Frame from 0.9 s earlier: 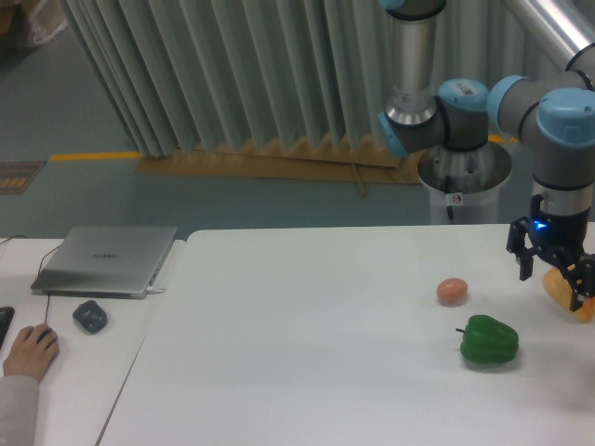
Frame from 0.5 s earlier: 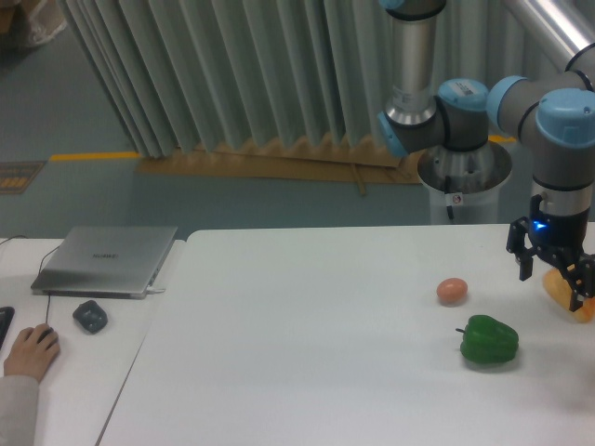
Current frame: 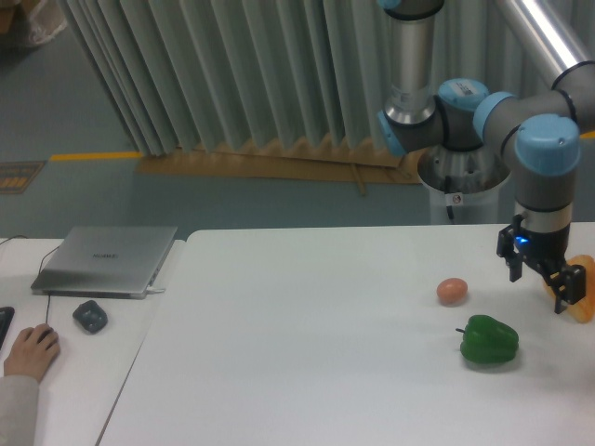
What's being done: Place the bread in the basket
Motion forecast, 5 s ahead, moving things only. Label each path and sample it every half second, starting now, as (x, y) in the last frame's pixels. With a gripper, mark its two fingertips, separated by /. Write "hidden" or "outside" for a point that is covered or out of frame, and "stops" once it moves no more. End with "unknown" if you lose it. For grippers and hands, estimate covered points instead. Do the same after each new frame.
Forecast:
orange-brown bread slice: (575, 288) (575, 288) (575, 288) (575, 288) (575, 288) (575, 288) (577, 290) (582, 288) (589, 285) (593, 282) hidden
gripper: (548, 313)/(507, 283) (534, 312)/(498, 281) (561, 304)/(522, 275) (585, 295)/(542, 268) outside/(563, 265) outside/(555, 271) (586, 297)/(570, 286) (580, 289)/(573, 284) (582, 282)/(574, 277) outside outside

